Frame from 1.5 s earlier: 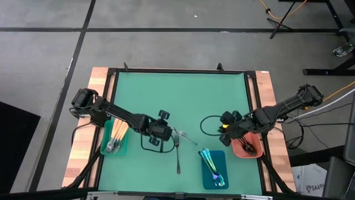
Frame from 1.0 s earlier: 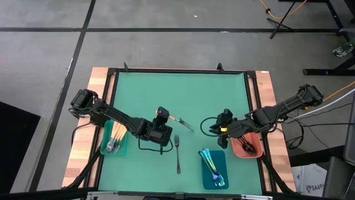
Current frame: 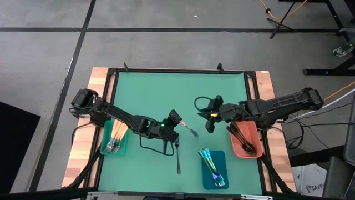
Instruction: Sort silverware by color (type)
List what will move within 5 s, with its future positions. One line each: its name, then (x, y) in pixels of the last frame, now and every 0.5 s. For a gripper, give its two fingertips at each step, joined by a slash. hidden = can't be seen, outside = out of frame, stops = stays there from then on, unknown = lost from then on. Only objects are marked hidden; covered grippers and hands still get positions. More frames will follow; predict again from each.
wooden-handled fork: (185, 124) (184, 122) (183, 120) (183, 119) (184, 121) (185, 121) (186, 120) stops
robot's right gripper: (199, 113)/(200, 111) (190, 122)/(190, 120) (191, 130)/(191, 127) (195, 135)/(195, 132) (190, 125)/(191, 123) (189, 121)/(190, 117) (189, 123)/(190, 119) (188, 125)/(190, 120) (189, 123)/(189, 123) stops

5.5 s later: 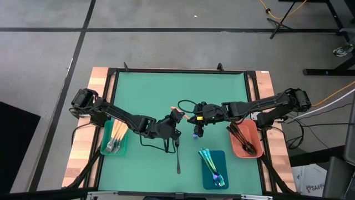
wooden-handled fork: (187, 117) (187, 116) (187, 115) (187, 113) (186, 111) (183, 110) stops
robot's left gripper: (185, 114)/(183, 115) (185, 114)/(184, 116) (184, 112)/(183, 115) (173, 110)/(174, 114) (154, 107)/(156, 112) (158, 115)/(161, 120) (170, 114)/(172, 119) (173, 105)/(175, 110) (174, 100)/(175, 105) stops
robot's right gripper: (188, 120)/(188, 120) (188, 120)/(188, 120) (188, 118)/(188, 118) (188, 115)/(188, 115) (186, 114)/(186, 114) (183, 112)/(183, 112) (182, 111)/(182, 111) stops

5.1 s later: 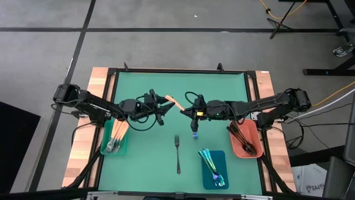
wooden-handled fork: (181, 108) (181, 108) (182, 109) (183, 114) (183, 119) (183, 119) (183, 117) (179, 118) (149, 133) (131, 136) (117, 135)
robot's left gripper: (173, 98)/(175, 103) (173, 98)/(175, 102) (174, 99)/(175, 102) (175, 105)/(176, 108) (175, 110)/(175, 114) (175, 111)/(175, 113) (175, 111)/(175, 113) (174, 112)/(174, 114) (152, 122)/(151, 123) (129, 130)/(129, 131) (120, 125)/(121, 126)
robot's right gripper: (181, 111)/(181, 111) (181, 111)/(181, 111) (181, 112)/(181, 112) (181, 118)/(181, 118) (181, 122)/(181, 122) (182, 122)/(182, 122) (181, 121)/(181, 120) (185, 122)/(185, 118) (190, 122)/(190, 118) stops

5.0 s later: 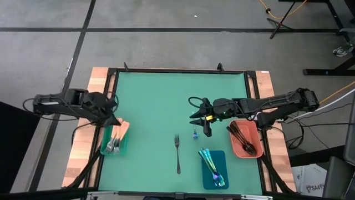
robot's left gripper: (120, 125)/(121, 126) (115, 119)/(116, 120) (116, 121)/(116, 122) (116, 120)/(117, 121) (116, 119)/(117, 120) (116, 119)/(117, 120) (116, 118)/(117, 120) (116, 117)/(118, 120) (117, 117)/(119, 119) (122, 112)/(124, 114) (132, 104)/(134, 107)
robot's right gripper: (190, 122)/(190, 118) (190, 122)/(190, 118) (190, 122)/(190, 118) (190, 122)/(190, 118) (190, 122)/(190, 118) (190, 122)/(190, 118) (190, 122)/(190, 118) (190, 122)/(190, 118) (191, 115)/(192, 111) (194, 112)/(196, 109) (193, 121)/(196, 119)

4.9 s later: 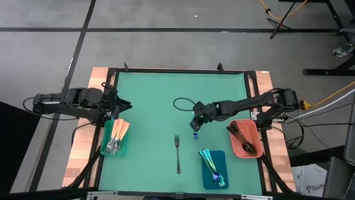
iridescent fork: (194, 126) (194, 126) (194, 126) (194, 126) (195, 126) (195, 126) (195, 125) (195, 125) (200, 139) (205, 154) (211, 168)
robot's left gripper: (131, 104)/(132, 106) (144, 105)/(145, 109) (155, 109)/(156, 113) stops
robot's right gripper: (193, 120)/(195, 117) (193, 122)/(196, 119) (193, 123)/(196, 120) (192, 126)/(195, 124) (193, 127)/(195, 124) (194, 126)/(195, 125) (195, 125)/(195, 125) (193, 125)/(193, 125) (195, 136)/(195, 136) (207, 158)/(207, 158) (210, 164)/(210, 164)

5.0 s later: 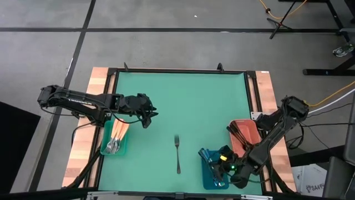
robot's right gripper: (210, 164)/(210, 164) (212, 164)/(212, 164) (211, 165)/(213, 164) (211, 165)/(213, 164) (211, 163)/(212, 161) (206, 155)/(207, 153) (195, 142)/(195, 139) (185, 135)/(184, 132) (183, 137)/(181, 134) (177, 141)/(175, 139) (179, 150)/(176, 149)

